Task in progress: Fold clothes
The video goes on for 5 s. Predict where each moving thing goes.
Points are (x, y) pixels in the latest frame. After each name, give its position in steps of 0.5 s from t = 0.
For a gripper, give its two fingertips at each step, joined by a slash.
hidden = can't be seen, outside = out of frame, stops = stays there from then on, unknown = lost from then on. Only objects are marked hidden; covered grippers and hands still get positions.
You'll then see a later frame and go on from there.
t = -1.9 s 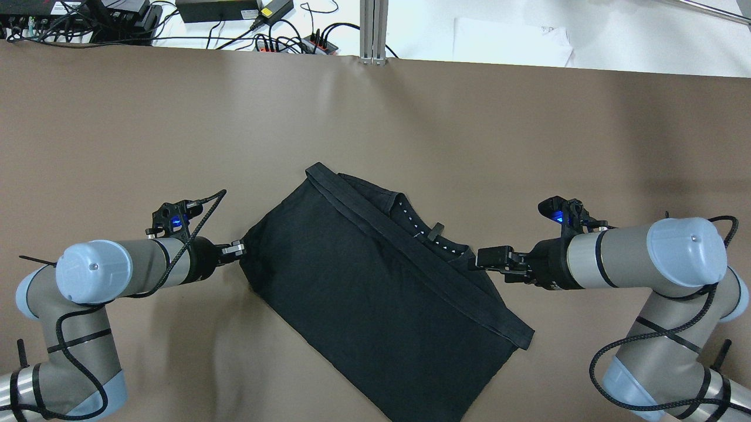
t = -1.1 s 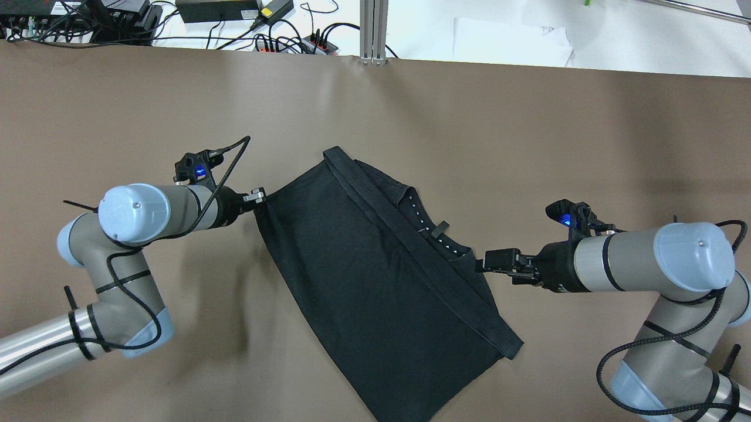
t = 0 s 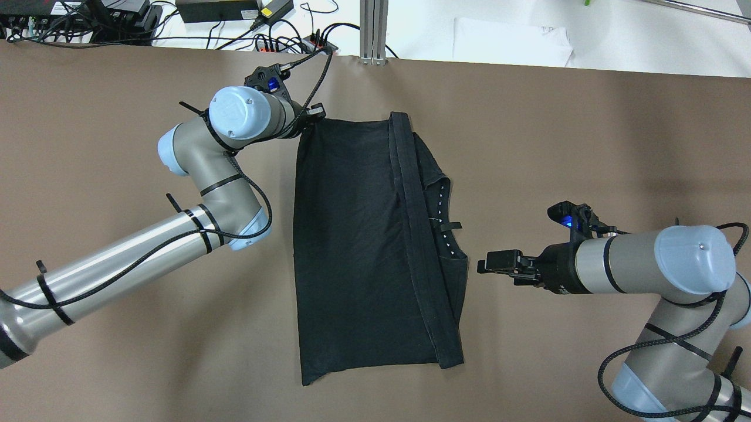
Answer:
black t-shirt: (374, 246) (371, 236) (368, 230) stops
robot's left gripper: (311, 122)/(313, 121) (317, 105)/(318, 104) (301, 104)/(319, 98) (286, 95)/(323, 86) (243, 109)/(279, 103) (219, 119)/(254, 115) stops
robot's right gripper: (479, 267)/(513, 279) (479, 266)/(513, 278) (474, 265)/(508, 276) (445, 240)/(483, 251) (396, 225)/(441, 229) (380, 214)/(422, 213) (393, 211)/(433, 209) (394, 206)/(432, 205) (395, 206)/(433, 204) (398, 205)/(436, 203) (404, 202)/(441, 198)

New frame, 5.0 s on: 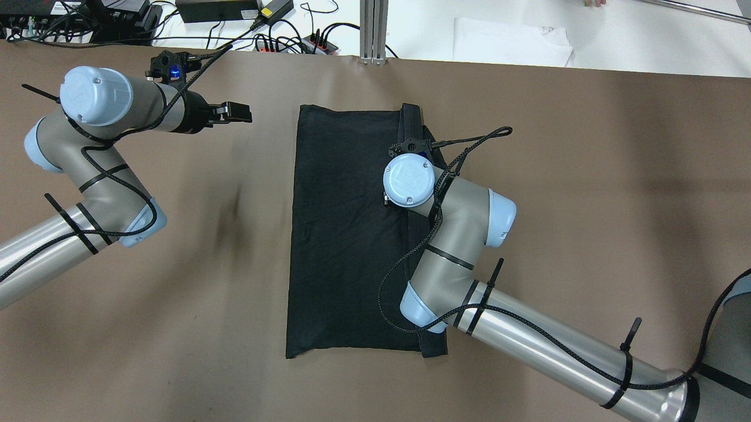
robot's right gripper: (404, 202)/(441, 198) (418, 196)/(455, 191) (440, 186)/(476, 179) (459, 179)/(496, 171) (454, 176)/(490, 168) (432, 185)/(469, 180) (436, 185)/(473, 179) (454, 186)/(491, 179) (464, 178)/(501, 172) (446, 177)/(484, 176) (429, 201)/(467, 205)

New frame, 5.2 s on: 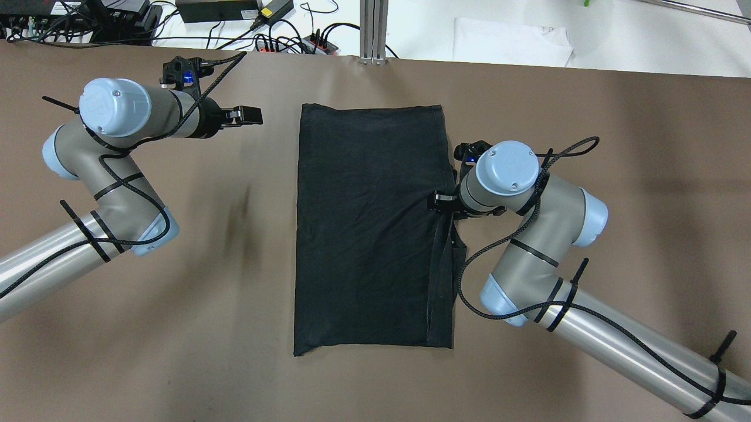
robot's right gripper: (439, 210)/(477, 214) (474, 230)/(512, 234) (467, 230)/(508, 235) (436, 230)/(476, 241) (422, 267)/(460, 279) (429, 289)/(464, 301) (424, 287)/(458, 298) (426, 285)/(461, 296) (427, 290)/(462, 301) (412, 298)/(445, 309) (408, 298)/(414, 301)

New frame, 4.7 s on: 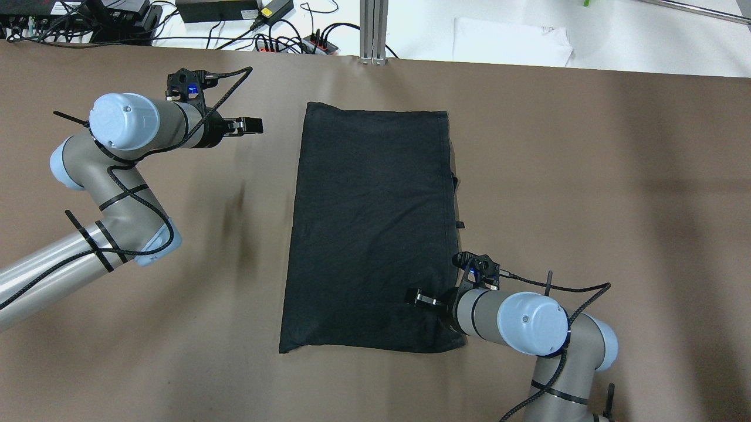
black t-shirt: (374, 231) (366, 227) (364, 227) (363, 226) (363, 226) (363, 226) (363, 226) (363, 226) (363, 226) (370, 244) (385, 279)
robot's left gripper: (225, 132)/(261, 128) (223, 132)/(259, 128) (230, 132)/(265, 125) (246, 184)/(279, 169) (242, 264)/(276, 249) (243, 313)/(277, 301) (248, 323)/(281, 312) (252, 323)/(282, 313) (268, 320)/(278, 317) (275, 323)/(276, 323) (274, 339)/(275, 339)
robot's right gripper: (408, 297)/(438, 308) (407, 298)/(409, 299) (401, 297)/(403, 298) (396, 296)/(398, 297) (397, 295)/(399, 296) (398, 294)/(400, 295) (398, 293)/(400, 294) (399, 293)/(401, 294) (398, 294)/(400, 295) (415, 308)/(417, 308) (425, 370)/(428, 371)

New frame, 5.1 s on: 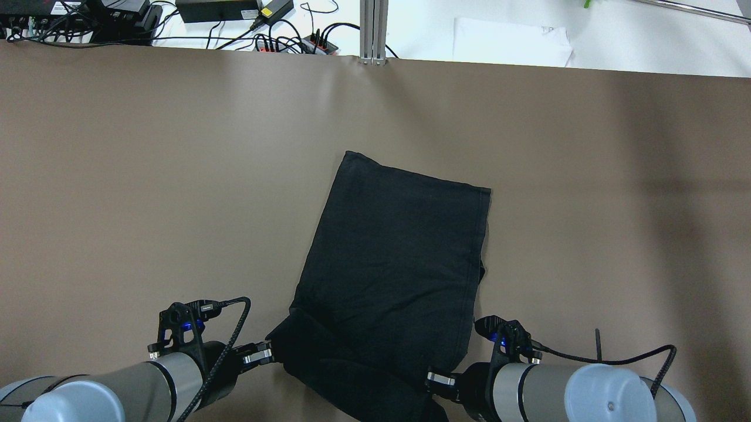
black t-shirt: (390, 290) (394, 285) (398, 252) (400, 234) (402, 224) (404, 217) stops
robot's left gripper: (276, 343)/(277, 343) (295, 334)/(296, 334) (332, 257)/(333, 257) (332, 195)/(333, 194) (332, 170)/(333, 169) (342, 163)/(343, 162) (348, 160)/(349, 159) (341, 149)/(358, 140) (302, 120)/(340, 99) (276, 117)/(313, 97) (262, 124)/(298, 105)
robot's right gripper: (422, 383)/(424, 384) (431, 356)/(433, 357) (432, 295)/(434, 296) (440, 252)/(442, 253) (467, 224)/(469, 225) (445, 204)/(447, 205) (453, 197)/(455, 198) (448, 186)/(473, 197) (414, 200)/(453, 214) (390, 230)/(430, 240) (408, 182)/(445, 190)

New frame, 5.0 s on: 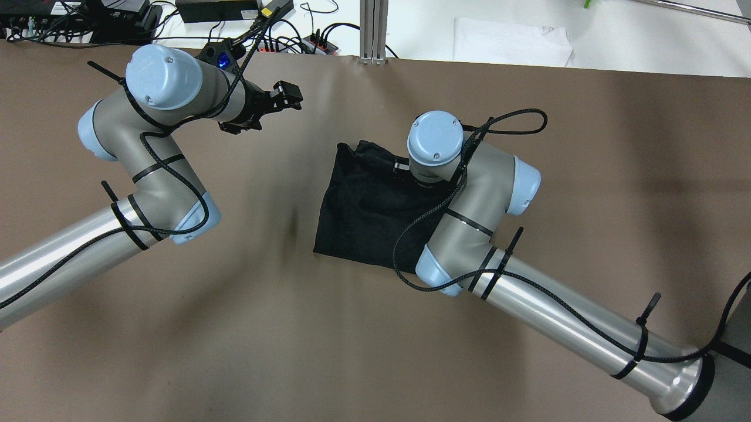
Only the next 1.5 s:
robot's left gripper: (262, 124)/(298, 105) (264, 124)/(300, 106) (253, 114)/(291, 98) (157, 82)/(197, 76)
robot's right gripper: (409, 181)/(446, 189) (459, 152)/(496, 157) (482, 128)/(521, 129) (553, 132)/(592, 124)

